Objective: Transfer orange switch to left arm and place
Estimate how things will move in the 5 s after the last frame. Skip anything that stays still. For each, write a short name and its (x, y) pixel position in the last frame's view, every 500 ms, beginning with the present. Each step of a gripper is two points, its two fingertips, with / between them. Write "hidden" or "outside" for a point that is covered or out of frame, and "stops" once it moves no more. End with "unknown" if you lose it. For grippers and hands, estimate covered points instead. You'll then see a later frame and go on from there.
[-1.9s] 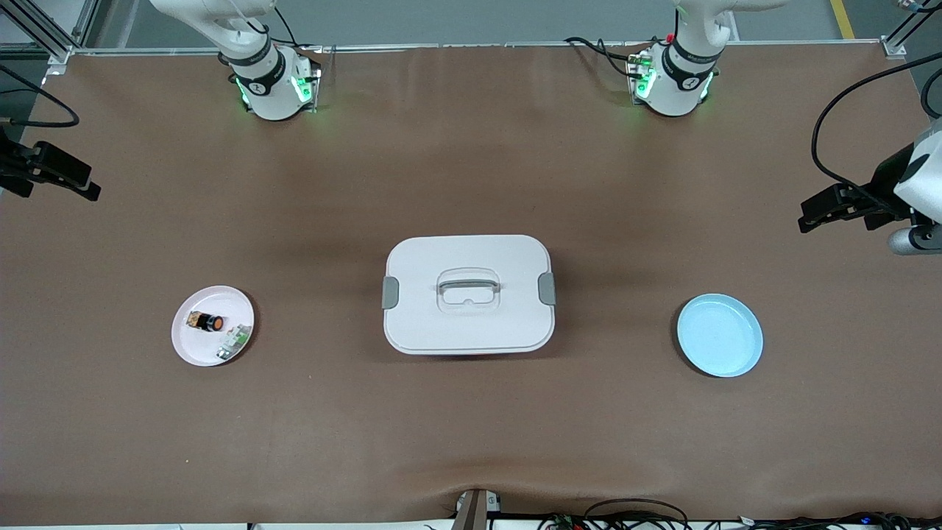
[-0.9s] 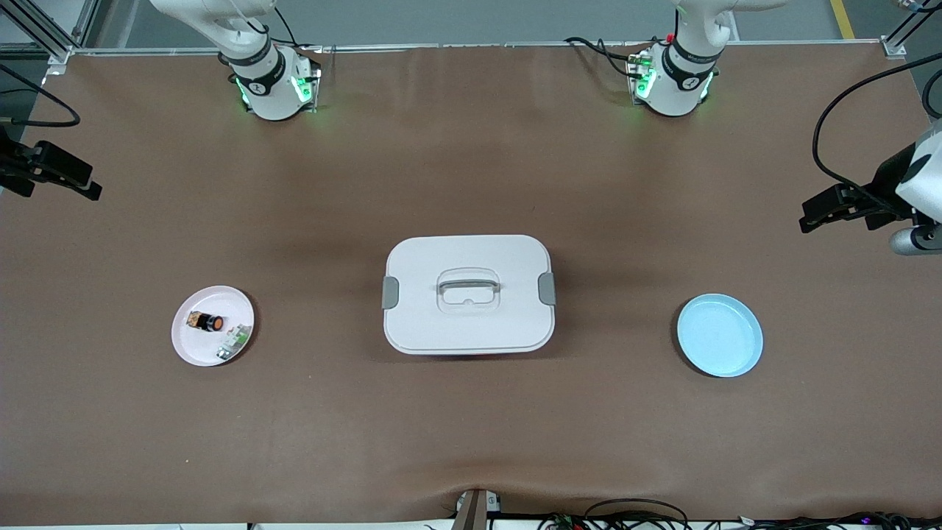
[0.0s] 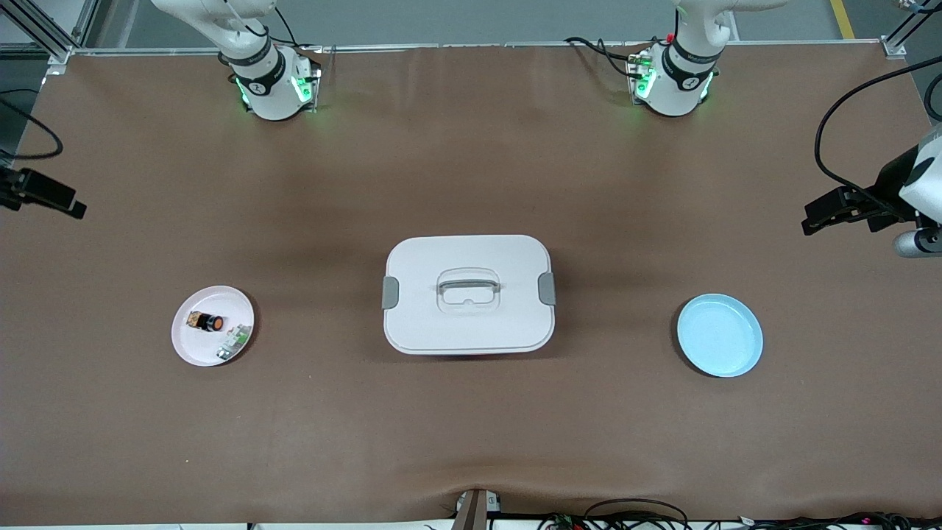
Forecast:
robot's right gripper: (23, 204)/(81, 212) (38, 253)/(89, 264) (64, 284)/(111, 295) (83, 287)/(128, 298) (134, 304)/(172, 315) (160, 307)/(196, 317) (170, 314)/(206, 321) (180, 319)/(215, 323) (183, 318)/(218, 321) (185, 317)/(220, 321) (191, 318)/(217, 321)

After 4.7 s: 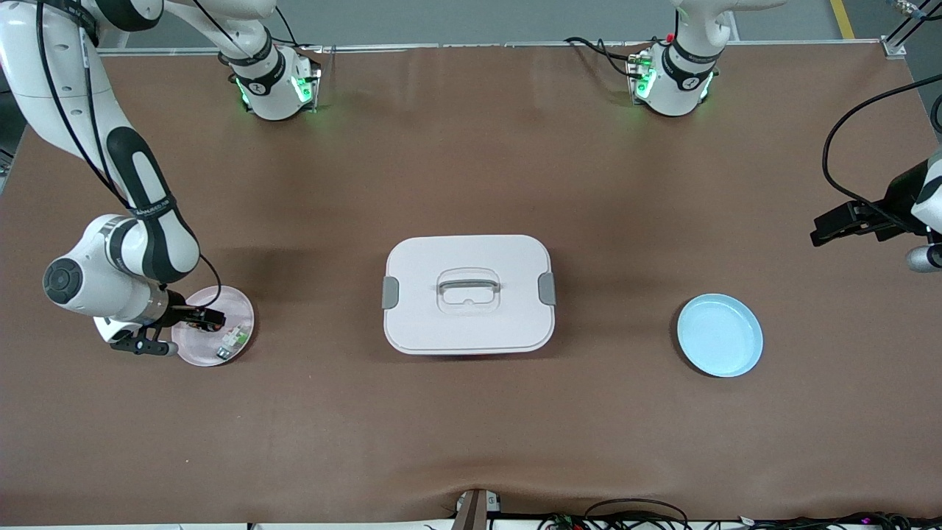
orange and black switch: (206, 321) (206, 321) (210, 314) (216, 288) (236, 256) (262, 228) (285, 209) (307, 199) (335, 198) (353, 203) (374, 220)
robot's left gripper: (816, 241)/(874, 236) (816, 241)/(874, 236) (816, 241)/(874, 236) (810, 241)/(866, 237) (827, 240)/(871, 235) (797, 198)/(825, 200) (720, 201)/(740, 208) (612, 220)/(636, 225) (523, 223)/(551, 222) (454, 214)/(484, 212) (429, 209)/(460, 209)
robot's right gripper: (185, 317)/(220, 321) (191, 318)/(217, 321) (198, 306)/(222, 313) (202, 277)/(223, 293) (220, 241)/(237, 266) (257, 209)/(272, 239) (296, 193)/(308, 228) (311, 183)/(321, 221) (338, 182)/(347, 221) (358, 189)/(367, 227) (372, 207)/(381, 244)

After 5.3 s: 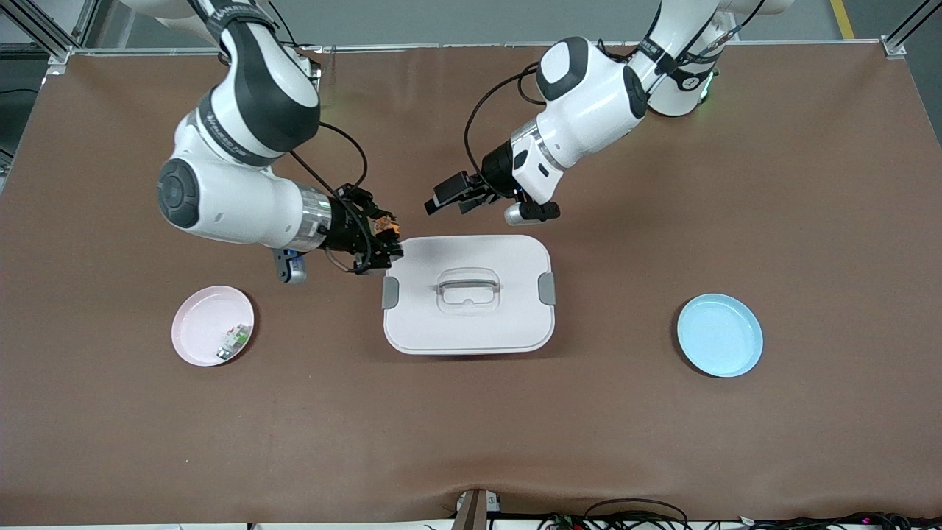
orange and black switch: (387, 231) (402, 229) (413, 227) (417, 226) (418, 227) (418, 227) (421, 228) (453, 231) (493, 235) (566, 242) (676, 252)
robot's left gripper: (428, 210)/(459, 209) (412, 213)/(442, 212) (398, 214)/(428, 213) (398, 217)/(421, 215) (400, 218)/(412, 218) (401, 219)/(412, 218) (402, 221)/(413, 220) (430, 221)/(442, 221) (471, 221)/(483, 221) (545, 226)/(560, 227) (642, 230)/(660, 230)
robot's right gripper: (389, 218)/(399, 253) (402, 216)/(413, 251) (413, 208)/(425, 242) (414, 208)/(426, 242) (415, 209)/(426, 243) (414, 208)/(427, 246) (401, 212)/(418, 255) (352, 217)/(377, 257) (258, 228)/(292, 260) (199, 243)/(243, 262) (107, 267)/(166, 259)

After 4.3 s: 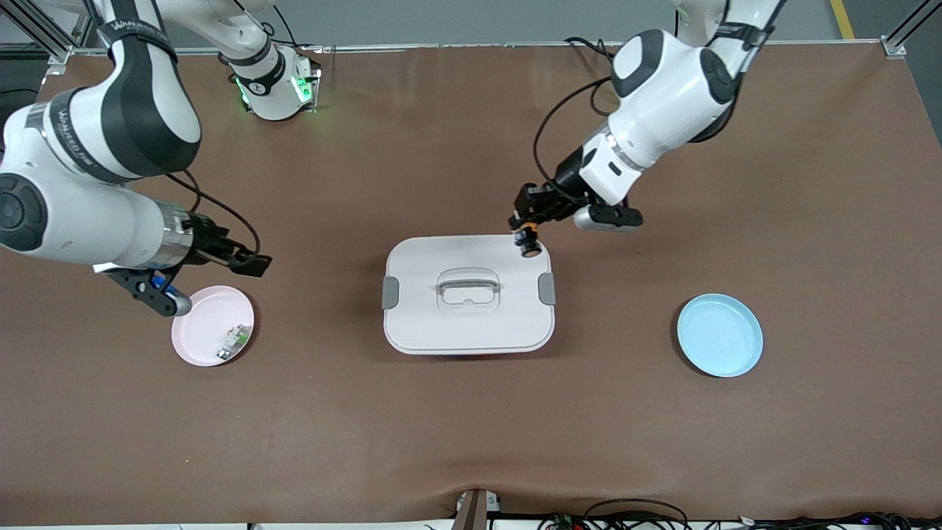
orange and black switch: (527, 239) (637, 249) (746, 259) (810, 270) (808, 284) (806, 297) (783, 311) (751, 324) (740, 327) (730, 331) (724, 334)
robot's left gripper: (512, 225)/(525, 226) (609, 227)/(626, 227) (724, 244)/(742, 243) (821, 252)/(837, 247) (844, 275)/(854, 264) (802, 303)/(805, 287) (762, 318)/(764, 302) (740, 328)/(740, 312) (719, 330)/(719, 315) (714, 336)/(714, 322) (713, 341)/(713, 326)
robot's right gripper: (226, 235)/(266, 261) (138, 261)/(194, 263) (57, 265)/(119, 257) (30, 254)/(98, 248) (44, 238)/(108, 236) (47, 229)/(108, 230) (50, 220)/(110, 221) (33, 219)/(96, 218) (19, 217)/(86, 216) (15, 215)/(81, 214) (11, 207)/(74, 210)

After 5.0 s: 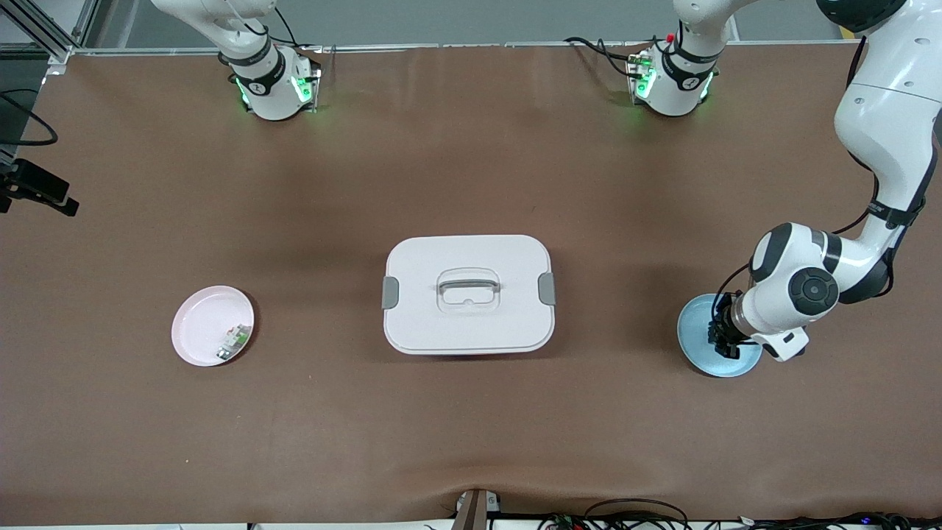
robot's left gripper: (713, 342)/(714, 326) (713, 352)/(715, 318) (716, 356)/(718, 317) (719, 357)/(720, 319) (720, 346)/(731, 310) (718, 332)/(747, 307) stops
robot's right gripper: (10, 207)/(73, 210) (16, 200)/(77, 204) (16, 191)/(76, 196) (20, 188)/(78, 193) (26, 187)/(83, 194) (24, 187)/(82, 194) stops

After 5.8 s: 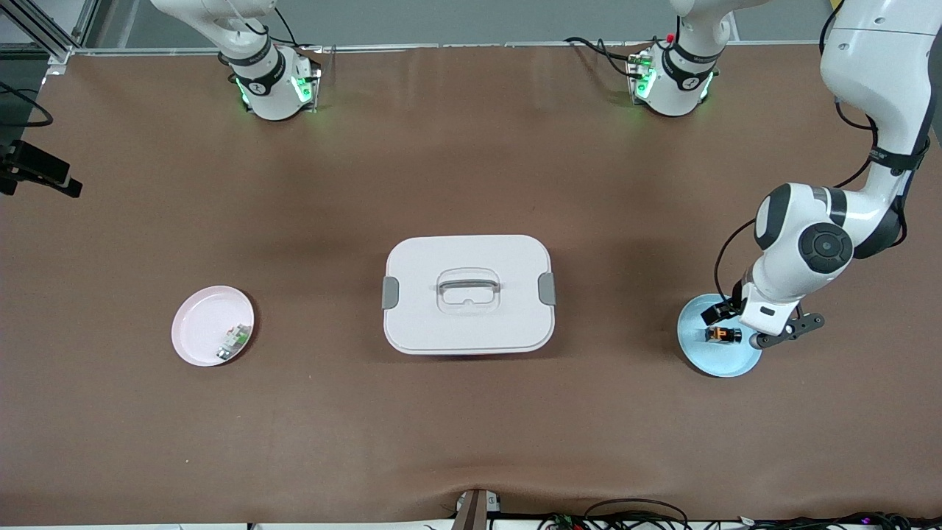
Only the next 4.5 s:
robot's left gripper: (711, 321)/(748, 306) (711, 320)/(750, 306) (711, 320)/(750, 306) (713, 314)/(755, 305) (747, 311)/(794, 313) (749, 313)/(797, 315) (757, 308)/(807, 307) (782, 272)/(836, 271) (789, 244)/(847, 243) (791, 212)/(848, 211)

